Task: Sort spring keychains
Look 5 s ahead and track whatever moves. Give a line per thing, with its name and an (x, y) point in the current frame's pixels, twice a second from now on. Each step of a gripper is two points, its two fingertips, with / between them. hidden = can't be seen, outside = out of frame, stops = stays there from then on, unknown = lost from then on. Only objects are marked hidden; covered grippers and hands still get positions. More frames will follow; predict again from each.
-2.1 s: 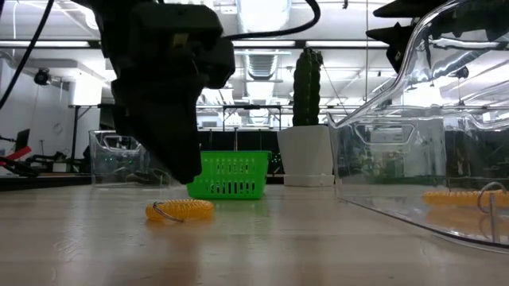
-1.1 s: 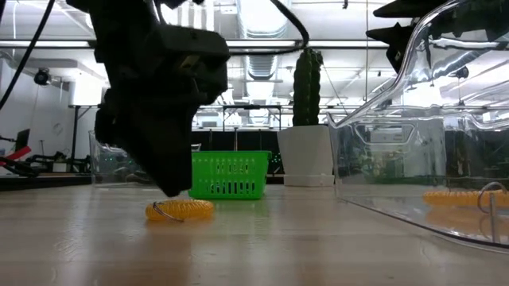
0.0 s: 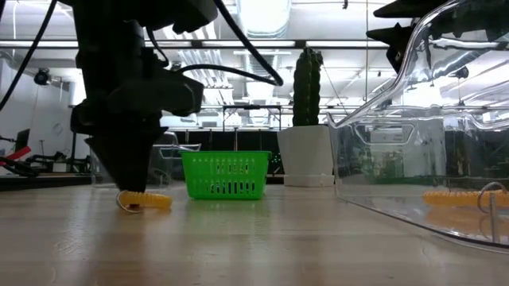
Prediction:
orange spring keychain: (145, 201) (134, 199) (135, 191) (263, 24) (342, 7) (347, 27) (327, 52) (321, 59) stops
robot's left gripper: (129, 215)/(129, 215) (135, 192)/(135, 192) (143, 175)/(143, 175) outside (334, 8)/(334, 8) (332, 29)/(332, 29) (316, 47)/(316, 47) (310, 53)/(310, 53) (311, 53)/(311, 53) (312, 53)/(313, 52) (308, 57)/(317, 51)
robot's right gripper: (374, 15)/(367, 32) (376, 20)/(370, 38) (377, 20)/(370, 38) outside/(384, 21) outside/(402, 5) (382, 11)/(373, 30) (355, 39)/(353, 50) (331, 44)/(331, 53) (321, 55)/(323, 62) (321, 55)/(321, 56) (321, 56)/(322, 57)

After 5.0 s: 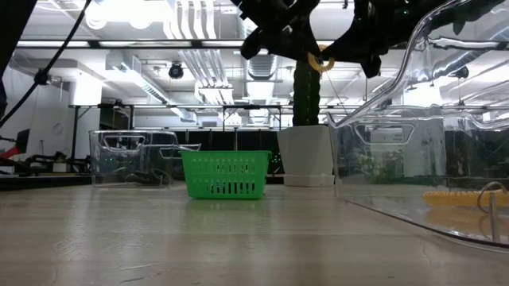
orange spring keychain: (321, 59) (383, 28) hidden (421, 35) (428, 93) (434, 130) (433, 159) (431, 189) (431, 195) stops
robot's left gripper: (308, 57)/(317, 51) (262, 70)/(270, 65) (224, 72)/(228, 68) (154, 83)/(156, 80) (102, 53)/(101, 45) (10, 32)/outside outside outside outside outside outside
robot's right gripper: (321, 56)/(322, 57) (374, 28)/(373, 30) outside (411, 37)/(409, 41) (419, 91)/(417, 93) (426, 129)/(422, 131) (421, 139)/(408, 144) (422, 86)/(409, 98) (424, 25)/(409, 45) outside outside

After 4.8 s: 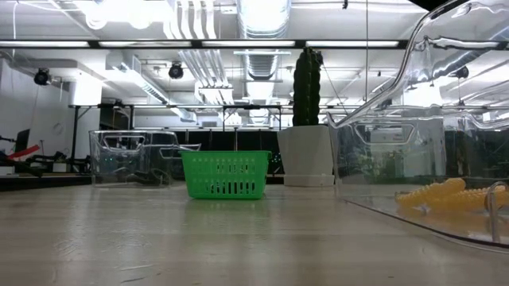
orange spring keychain: hidden hidden hidden hidden hidden (22, 164) (157, 2) hidden hidden hidden (312, 0)
robot's left gripper: outside outside outside outside outside outside (166, 5)/(166, 5) outside outside outside outside

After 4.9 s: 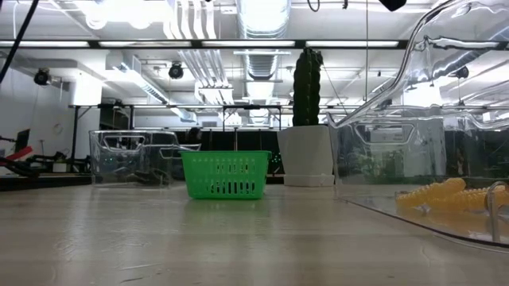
orange spring keychain: (313, 0) (309, 1) (315, 1) (324, 2) (324, 4) (329, 5) hidden hidden hidden hidden hidden
robot's left gripper: outside outside outside outside outside (295, 5)/outside outside (250, 3)/outside (242, 18)/(257, 5) (227, 14)/outside (177, 31)/(179, 11)
robot's right gripper: outside outside outside (324, 2)/(325, 10) (323, 9)/(324, 10) (326, 6)/(326, 8) (356, 19)/(356, 20) outside outside outside outside

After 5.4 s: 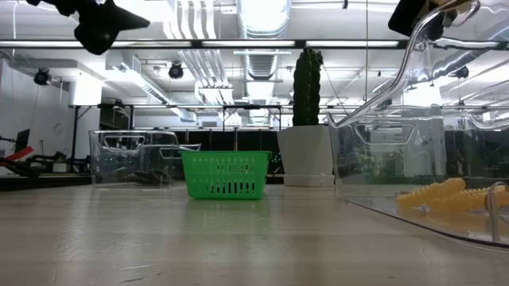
orange spring keychain: (442, 10) (428, 57) (453, 138) (457, 156) (453, 173) (441, 181) stops
robot's left gripper: (148, 20)/outside (124, 39)/(108, 11) (121, 52)/(105, 26) (119, 53)/(104, 25) (96, 36)/(65, 4) (128, 54)/(110, 29) (136, 47)/(120, 21) (132, 32)/(115, 5) (133, 47)/(115, 25) (133, 73)/(117, 54) (139, 96)/(131, 84)
robot's right gripper: (443, 1)/(439, 5) (424, 65)/(422, 68) (452, 144)/(451, 146) (453, 151)/(447, 155) (450, 118)/(430, 132) (386, 35)/(379, 49) (413, 16)/(402, 33) (439, 23)/(428, 38) (424, 8)/(416, 22) (416, 32)/(408, 44) (432, 20)/(421, 32)

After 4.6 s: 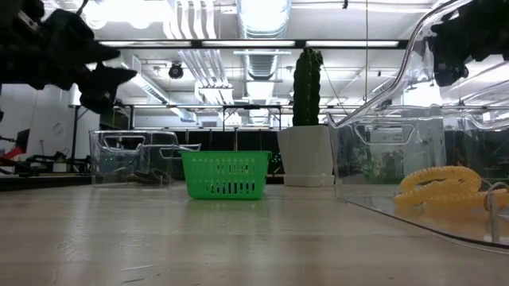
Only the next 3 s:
robot's left gripper: (135, 82)/(122, 65) (139, 96)/(131, 83) (140, 89)/(130, 77) (138, 94)/(129, 82) (139, 68)/(127, 49) (138, 80)/(126, 65) (138, 80)/(126, 64)
robot's right gripper: (417, 31)/(408, 44) (429, 31)/(419, 43) (427, 35)/(416, 48) stops

